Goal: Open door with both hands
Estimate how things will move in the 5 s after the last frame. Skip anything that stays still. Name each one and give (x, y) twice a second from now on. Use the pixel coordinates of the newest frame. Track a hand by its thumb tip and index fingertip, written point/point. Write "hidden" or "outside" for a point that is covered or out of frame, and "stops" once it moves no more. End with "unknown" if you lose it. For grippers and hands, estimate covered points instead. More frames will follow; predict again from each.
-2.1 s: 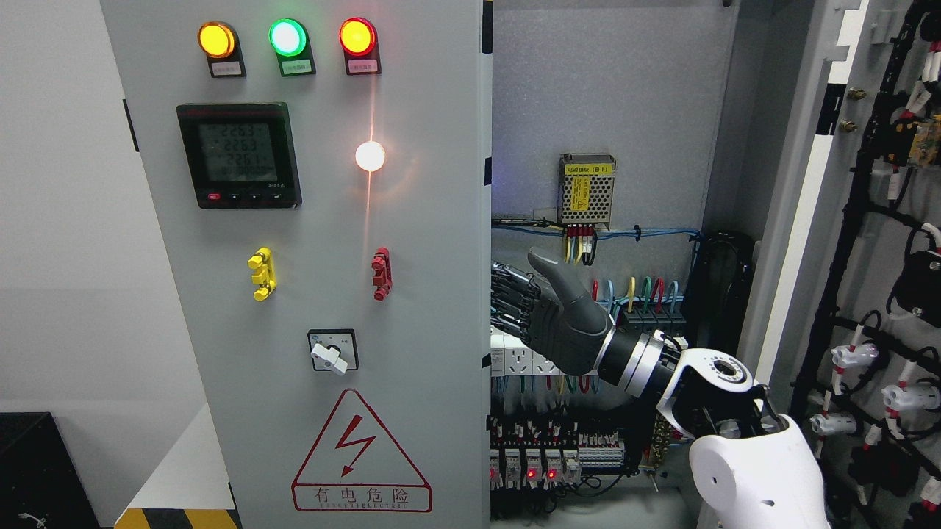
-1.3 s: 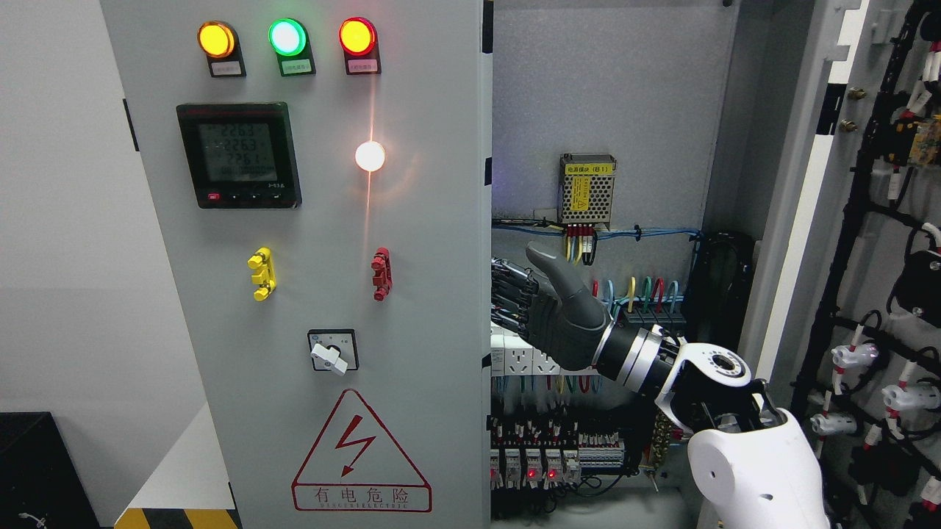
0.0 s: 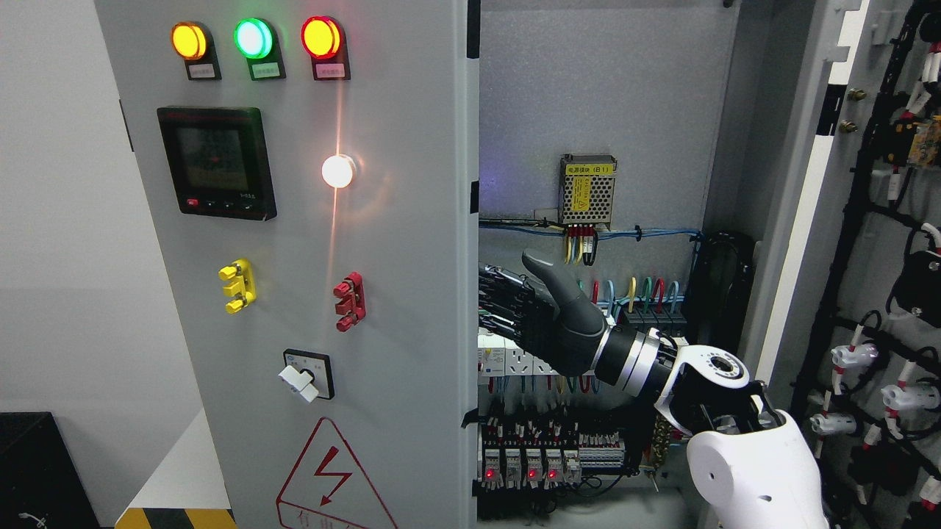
grey cabinet door with indicator lights, meter and warning sign: (309, 264) (249, 264) (189, 264) (151, 264) (147, 264) (146, 264) (146, 264) (146, 264) (146, 264) (146, 264) (127, 264)
right robot hand: (525, 256)/(462, 267) (516, 277)/(450, 286) (508, 297)/(439, 305) (494, 330)/(422, 337) (470, 384)/(397, 393) (445, 438)/(370, 447) (420, 478)/(344, 489) (392, 509)/(315, 519) (370, 523)/(297, 528) outside outside

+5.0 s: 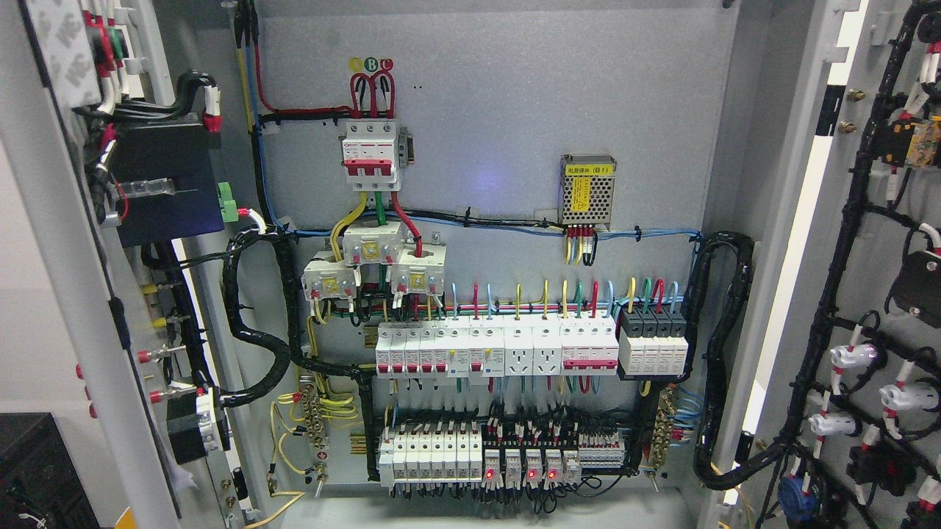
grey cabinet door with indicator lights, meter and warning sign: (126, 264) (109, 264) (95, 264) (88, 264) stops
right robot hand: outside outside outside outside outside outside outside (406, 485)/(362, 473) (494, 494)/(448, 471) (558, 508)/(507, 477) (608, 503)/(556, 469)

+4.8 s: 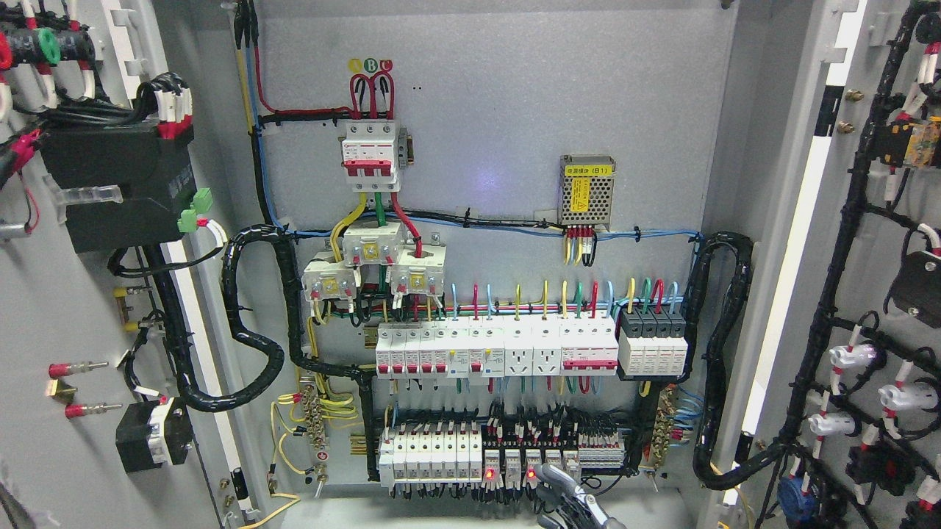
right robot hand: (588, 500)/(540, 470) (647, 510)/(596, 475) (718, 520)/(674, 492) (793, 526)/(752, 496) (855, 519)/(812, 486) (886, 511)/(842, 477) (908, 507)/(865, 471) (930, 509)/(895, 471) outside outside outside
left robot hand: outside outside outside outside outside outside outside outside outside (118, 528)/(160, 514) (82, 528)/(123, 516)

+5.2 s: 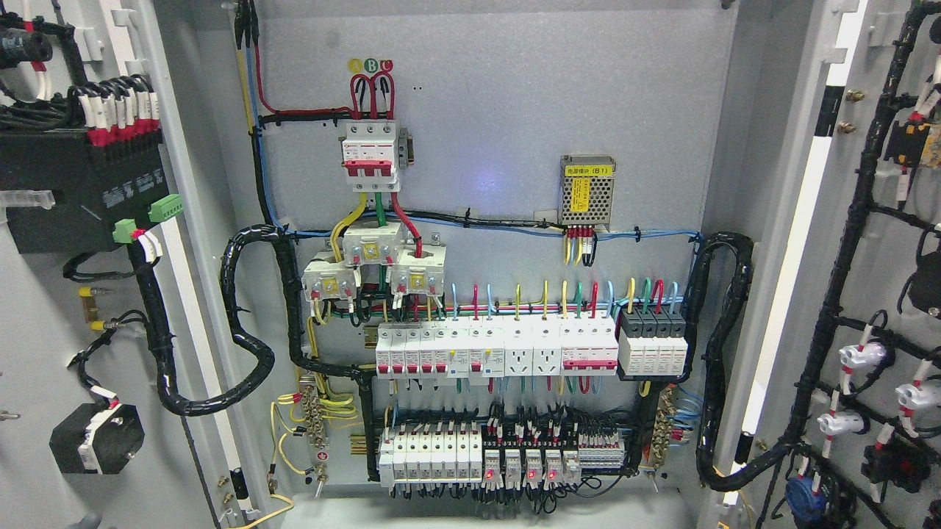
grey cabinet door with indicator lights, meter and warning sign: (65, 264) (59, 264) (54, 264) stops
left robot hand: (56, 528)/(96, 517) (18, 528)/(41, 517) (0, 528)/(6, 510) outside outside outside outside outside outside outside outside

